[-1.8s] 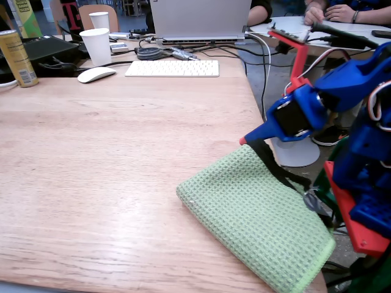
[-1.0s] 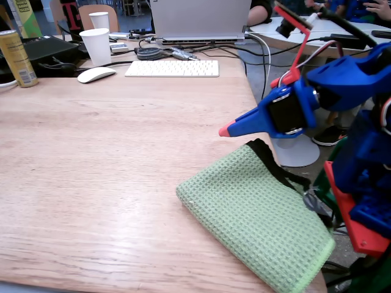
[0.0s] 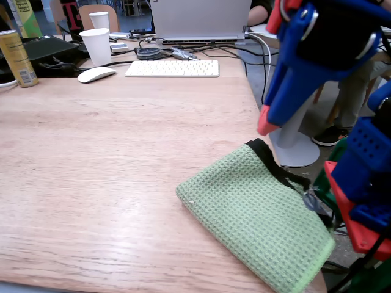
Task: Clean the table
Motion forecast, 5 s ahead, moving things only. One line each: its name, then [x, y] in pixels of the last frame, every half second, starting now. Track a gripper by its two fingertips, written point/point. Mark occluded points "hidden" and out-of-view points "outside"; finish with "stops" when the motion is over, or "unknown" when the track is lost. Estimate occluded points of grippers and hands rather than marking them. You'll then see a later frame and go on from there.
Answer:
green cloth: [259, 215] [259, 215] [258, 216] [257, 217] [255, 222] [254, 227] [252, 202] [249, 176] [248, 151] [256, 124] [242, 138]
blue gripper with red tips: [258, 130]/[262, 134] [269, 163]/[273, 168] [261, 158]/[269, 175] [248, 144]/[260, 175] [243, 164]/[259, 202] [239, 192]/[260, 234] [241, 174]/[253, 204] [242, 155]/[247, 174] [245, 136]/[244, 145] [257, 112]/[256, 119] [243, 125]/[243, 133]

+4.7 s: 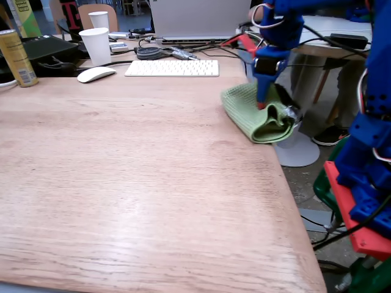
green cloth: [258, 113] [230, 155] [202, 197] [174, 239] [181, 180] [200, 130] [211, 85] [194, 42] [162, 114] [130, 186] [146, 180]
blue gripper with red tips: [261, 103]/[261, 109] [231, 140]/[231, 149] [200, 177]/[201, 189] [169, 215]/[171, 229] [178, 164]/[178, 174] [201, 120]/[199, 127] [214, 77]/[211, 82] [199, 27]/[195, 32] [168, 96]/[164, 104] [136, 165]/[133, 176] [153, 161]/[150, 171]

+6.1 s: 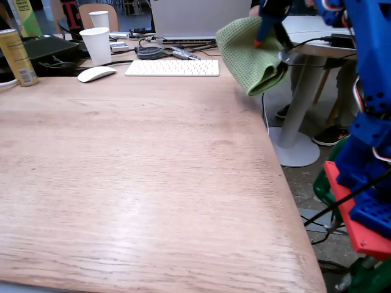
green cloth: [252, 54] [249, 113] [246, 171] [245, 218] [246, 215] stops
blue gripper with red tips: [260, 42]/[257, 47] [251, 98]/[251, 104] [242, 154]/[246, 162] [235, 190]/[254, 205] [232, 145]/[320, 191] [235, 126]/[261, 142] [234, 133]/[237, 138] [233, 147]/[237, 154] stops

